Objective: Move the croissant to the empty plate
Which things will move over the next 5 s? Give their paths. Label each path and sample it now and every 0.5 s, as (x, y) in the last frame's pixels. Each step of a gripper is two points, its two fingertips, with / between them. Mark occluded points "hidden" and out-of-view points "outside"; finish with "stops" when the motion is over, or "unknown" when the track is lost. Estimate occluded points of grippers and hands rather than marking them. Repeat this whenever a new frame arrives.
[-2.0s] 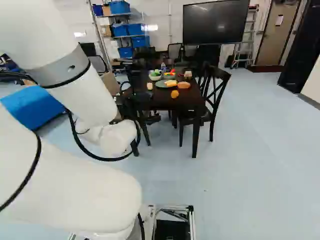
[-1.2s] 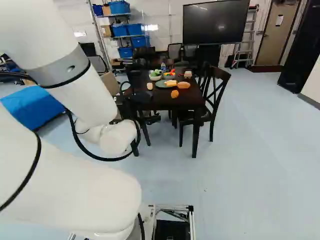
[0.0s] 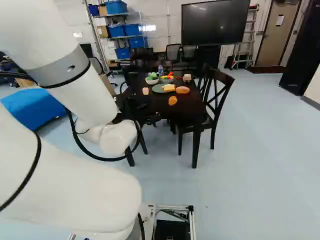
golden-brown croissant: (173, 101) (171, 106) (170, 114) (169, 118) stops
black gripper with orange fingertips: (137, 115)/(158, 115) (137, 115)/(158, 115) (137, 115)/(158, 115) (137, 115)/(158, 115) (140, 111)/(162, 111) (145, 106)/(167, 107) (149, 103)/(171, 105) (152, 104)/(174, 106) (154, 105)/(176, 107) (155, 106)/(178, 108) (157, 107)/(179, 111)

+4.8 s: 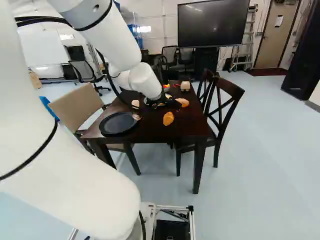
black gripper with orange fingertips: (156, 106)/(178, 109) (158, 109)/(179, 113) (159, 111)/(180, 115) (157, 111)/(178, 117) (158, 111)/(178, 116) (159, 112)/(179, 117) (159, 113)/(179, 118) (159, 113)/(179, 118) (162, 115)/(177, 119) stops

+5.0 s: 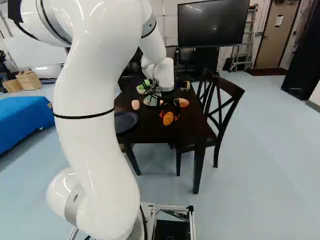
golden-brown croissant: (169, 119) (169, 119) (169, 119) (169, 119) (168, 117) (162, 113) (155, 108) (148, 104) (140, 101) (131, 101) (124, 103)
black gripper with orange fingertips: (162, 117)/(176, 121) (162, 117)/(175, 120) (163, 118)/(174, 120) (163, 118)/(174, 120) (162, 116)/(174, 119) (156, 112)/(167, 114) (149, 107)/(161, 109) (142, 103)/(155, 105) (133, 101)/(146, 102) (125, 101)/(138, 101) (118, 103)/(131, 103)

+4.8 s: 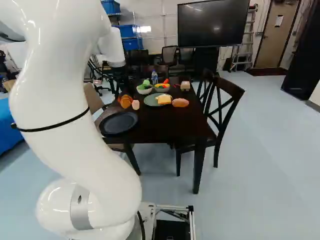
golden-brown croissant: (126, 101) (122, 106) (119, 110) (117, 115) (117, 117) stops
black gripper with orange fingertips: (119, 101)/(132, 101) (116, 105)/(129, 105) (113, 110)/(126, 109) (110, 115)/(123, 113) (107, 117)/(125, 115) (105, 118)/(127, 116) (104, 119)/(127, 116) (103, 115)/(127, 113) (103, 111)/(128, 109) (105, 106)/(130, 104) (105, 101)/(131, 99)

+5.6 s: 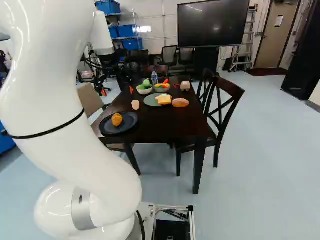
golden-brown croissant: (117, 119) (117, 119) (118, 118) (123, 113) (129, 109) (134, 104) (135, 103) stops
black gripper with orange fingertips: (106, 96)/(131, 94) (105, 95)/(131, 92) (105, 95)/(131, 92) (105, 95)/(131, 92) (105, 95)/(131, 92) (105, 95)/(131, 92) (105, 95)/(131, 92) (105, 95)/(131, 92) (106, 96)/(132, 93) (108, 97)/(134, 95) (113, 100)/(138, 97)

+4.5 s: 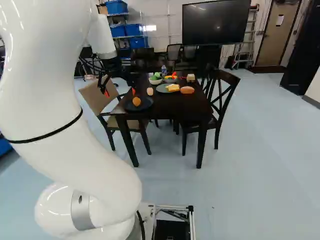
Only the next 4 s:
black gripper with orange fingertips: (108, 97)/(134, 95) (113, 100)/(138, 97) (118, 102)/(141, 100) (123, 106)/(146, 104) (128, 109)/(150, 107) (131, 111)/(154, 109) (134, 112)/(156, 112) (136, 114)/(157, 113) (137, 115)/(158, 115)

